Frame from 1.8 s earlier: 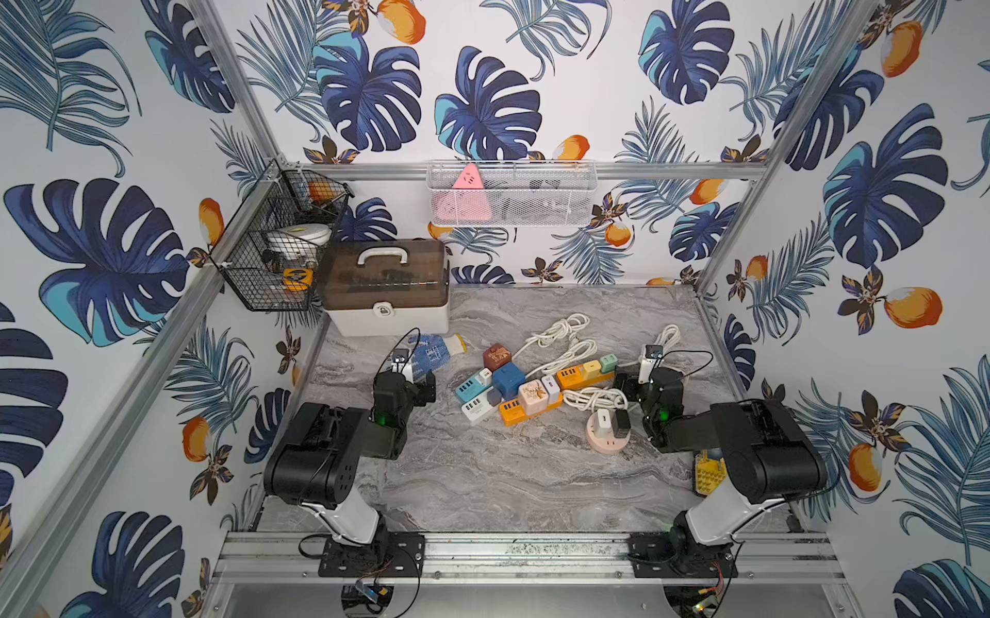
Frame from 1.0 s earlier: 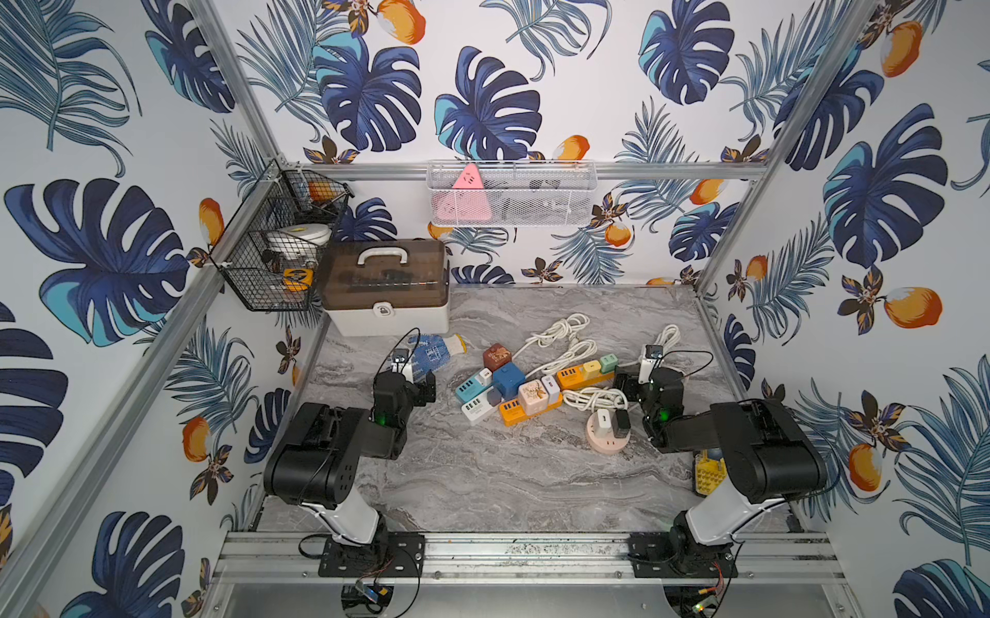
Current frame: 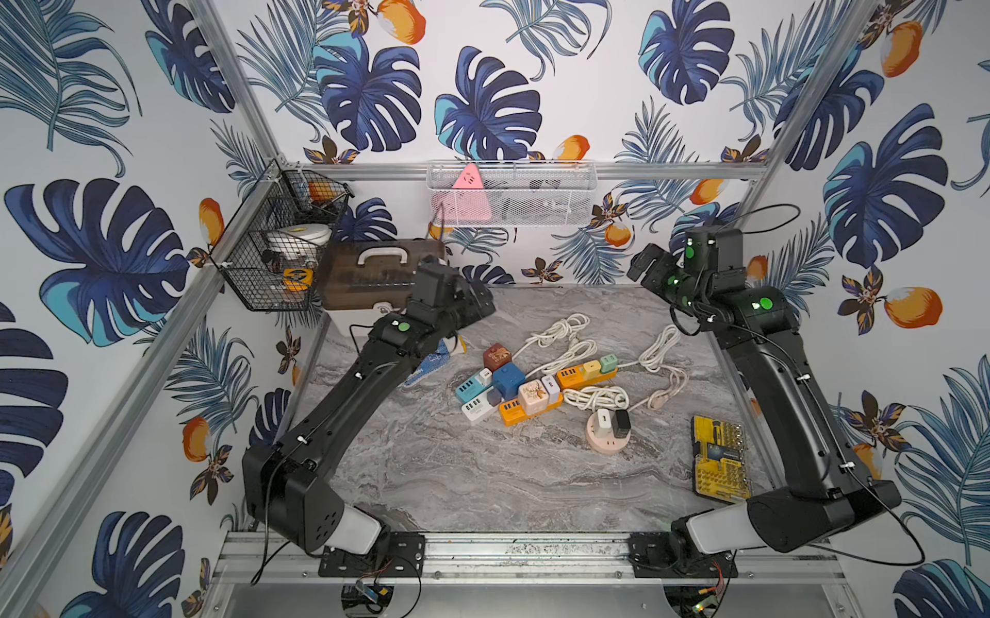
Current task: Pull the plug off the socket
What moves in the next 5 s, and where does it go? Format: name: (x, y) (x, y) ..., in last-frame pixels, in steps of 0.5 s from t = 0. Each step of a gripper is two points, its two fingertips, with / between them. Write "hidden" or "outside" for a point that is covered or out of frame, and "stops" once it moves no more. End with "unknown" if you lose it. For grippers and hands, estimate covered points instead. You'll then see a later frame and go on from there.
round pink socket: (608, 433) (608, 433) (608, 433) (608, 433) (603, 439) (592, 450) (540, 467) (509, 471) stops
black plug adapter: (622, 422) (622, 422) (622, 422) (622, 422) (617, 429) (606, 441) (552, 460) (519, 465) stops
white plug adapter: (603, 420) (603, 420) (603, 420) (603, 421) (598, 427) (586, 438) (531, 455) (498, 459) stops
robot's left gripper: (455, 310)/(490, 293) (472, 434)/(508, 427) (472, 442)/(508, 434) (471, 443)/(505, 436) (471, 444)/(505, 437) (475, 457)/(504, 447) (464, 462)/(480, 451) (454, 460)/(467, 448) (467, 470)/(478, 457) (474, 475)/(484, 465) (478, 473)/(488, 464)
robot's right gripper: (635, 260)/(674, 284) (635, 411)/(671, 418) (615, 419)/(643, 422) (614, 424)/(638, 426) (616, 426)/(629, 427) (599, 444)/(612, 445) (546, 462)/(558, 462) (507, 465)/(519, 465) stops

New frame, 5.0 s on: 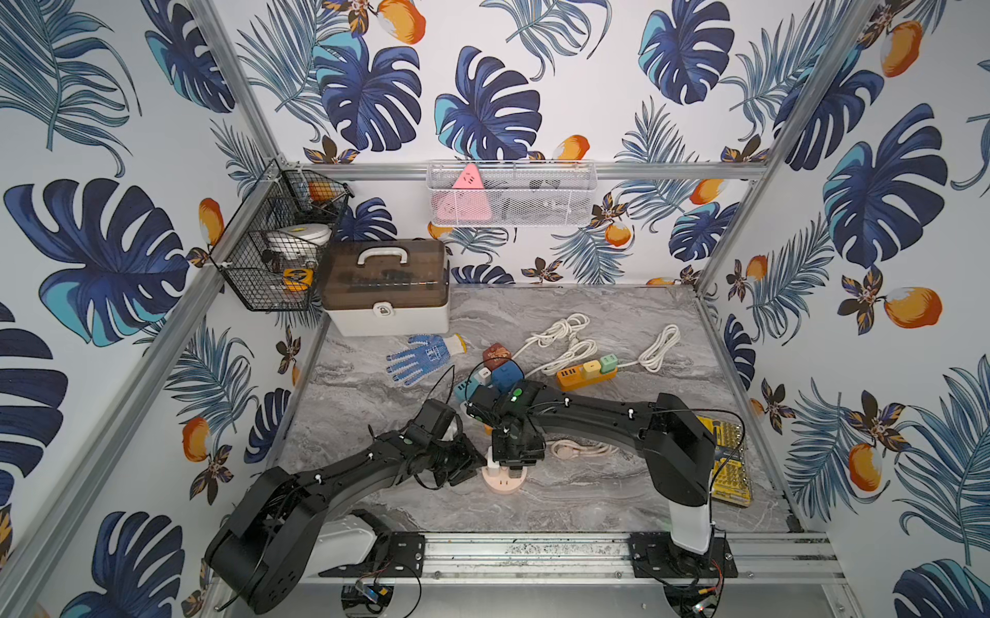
round pink socket: (504, 471) (507, 470) (510, 466) (508, 466) (506, 462) (505, 462) (506, 462) (512, 455) stops
white plug adapter: (492, 457) (493, 456) (495, 453) (494, 451) (493, 447) (493, 448) (493, 448) (500, 443) stops
robot's left gripper: (477, 473)/(488, 464) (479, 469)/(488, 463) (482, 468)/(491, 461) (479, 465)/(488, 459) (473, 475)/(485, 467) (484, 484)/(498, 473) (488, 483)/(499, 476) (489, 479)/(502, 471) stops

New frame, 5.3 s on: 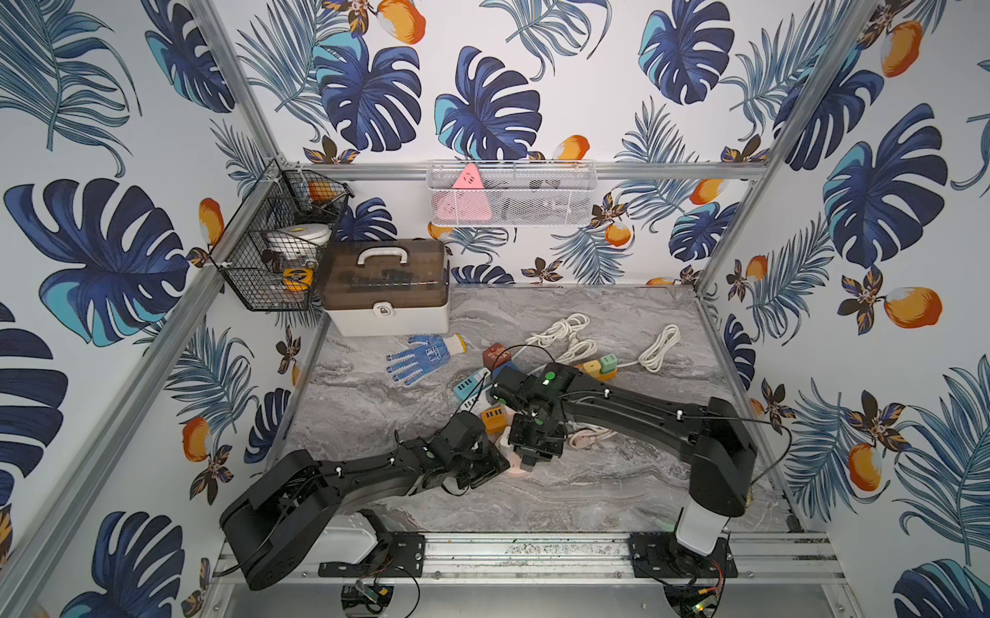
black plug adapter: (529, 459) (554, 480) (586, 485) (622, 474) stops
robot's right gripper: (522, 456)/(535, 460) (557, 471)/(569, 474) (579, 485)/(590, 490) (614, 471)/(624, 480) (616, 465)/(636, 486) (626, 436)/(650, 459) (550, 440)/(581, 446) (501, 436)/(528, 449) (484, 436)/(505, 450) (498, 423)/(525, 441) (487, 430)/(515, 447)

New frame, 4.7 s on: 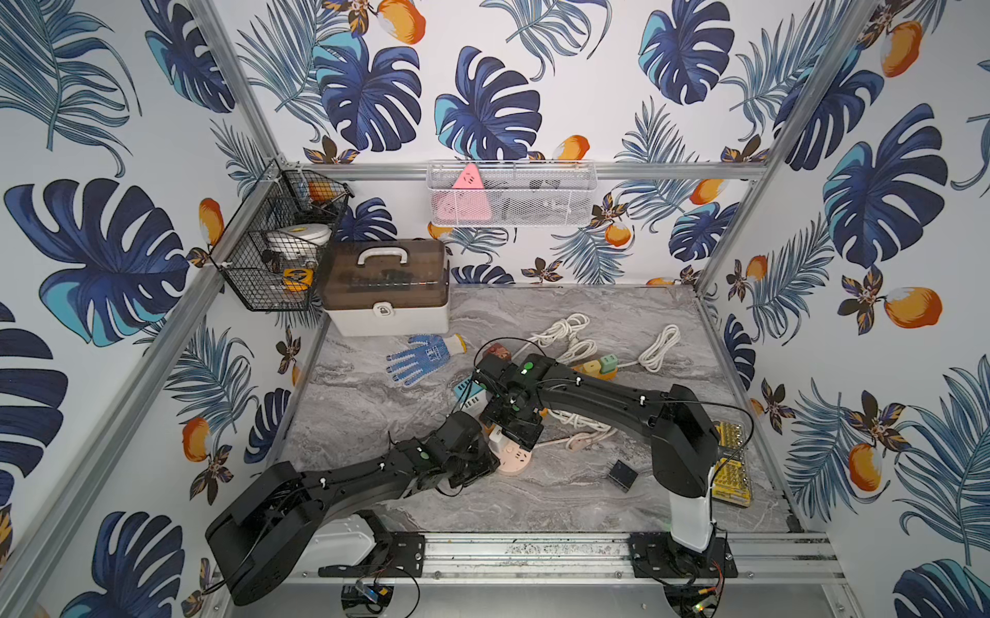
white plug adapter: (497, 439) (497, 440) (499, 442) (502, 441) (505, 441) (509, 443) (515, 443) (537, 436) (594, 482) (609, 496) (605, 496)
robot's right gripper: (490, 426)/(520, 445) (490, 434)/(514, 448) (498, 438)/(508, 445) (500, 440)/(508, 448) (503, 437)/(511, 445) (505, 439)/(514, 446) (509, 434)/(517, 442) (529, 428)/(539, 437) (588, 479)/(599, 486) (595, 493)/(605, 501) (598, 483)/(620, 504)

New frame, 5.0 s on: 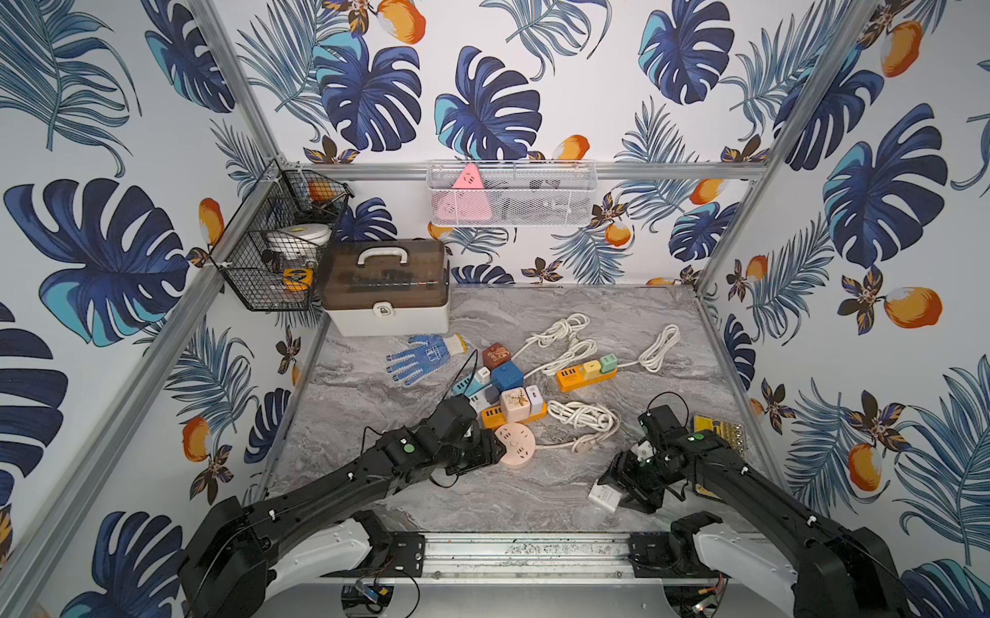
round pink socket: (514, 445) (514, 445) (514, 445) (527, 447) (541, 449) (518, 460) (470, 477) (447, 482) hidden (438, 484) hidden
robot's left gripper: (485, 457)/(506, 450) (483, 460)/(504, 453) (478, 454)/(500, 449) (473, 455)/(494, 450) (472, 458)/(494, 452) (469, 456)/(489, 451) (451, 461)/(473, 449) (433, 475)/(455, 458) (452, 493)/(470, 466) (477, 503)/(493, 474) (480, 476)/(482, 472)
robot's right gripper: (598, 483)/(620, 504) (614, 448)/(641, 466) (577, 444)/(605, 460) (582, 440)/(597, 456) (603, 433)/(612, 445) (594, 441)/(603, 453) (538, 465)/(546, 478) (500, 465)/(515, 491) (530, 405)/(560, 427) (572, 423)/(607, 416) (574, 441)/(607, 433)

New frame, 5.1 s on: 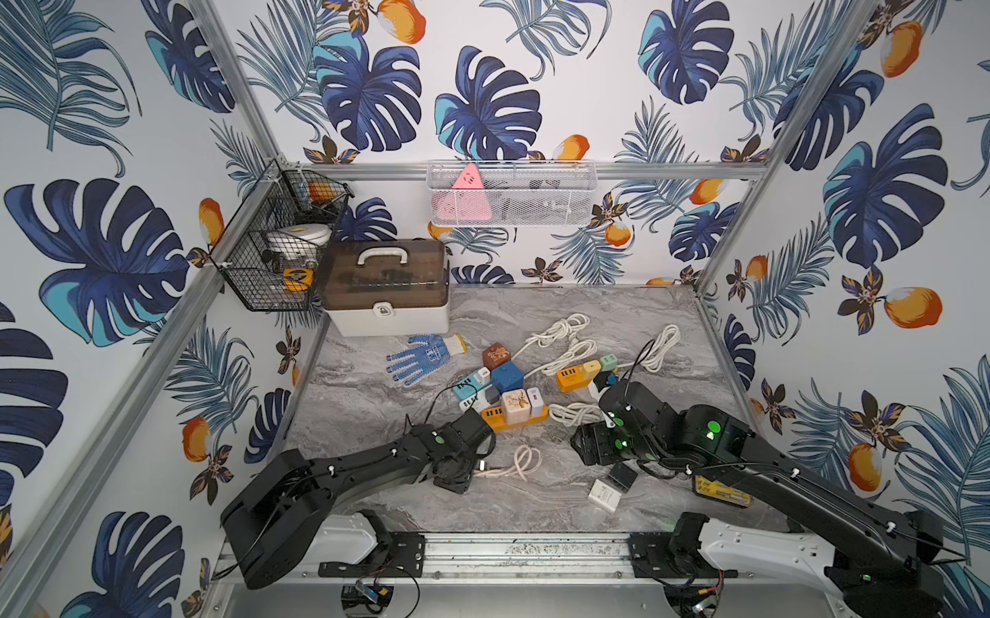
orange power strip with pink adapters: (515, 413) (515, 413) (515, 413) (515, 413) (515, 413) (515, 413) (514, 414) (514, 415) (498, 434) (469, 439) (456, 434)
robot's left gripper: (467, 471)/(468, 467) (392, 464)/(394, 460) (379, 482)/(382, 479) (373, 494)/(390, 470) (375, 484)/(402, 446) (408, 444)/(441, 412) (441, 451)/(476, 424) (439, 454)/(475, 427) (429, 455)/(461, 424) (418, 450)/(438, 414) (421, 450)/(434, 412)
robot's right gripper: (572, 442)/(605, 435) (558, 445)/(590, 438) (547, 435)/(579, 426) (550, 400)/(579, 393) (533, 401)/(556, 381) (547, 416)/(558, 383) (537, 415)/(539, 381) (535, 417)/(534, 396) (521, 437)/(520, 417) (489, 446)/(495, 427) (474, 443)/(481, 423)

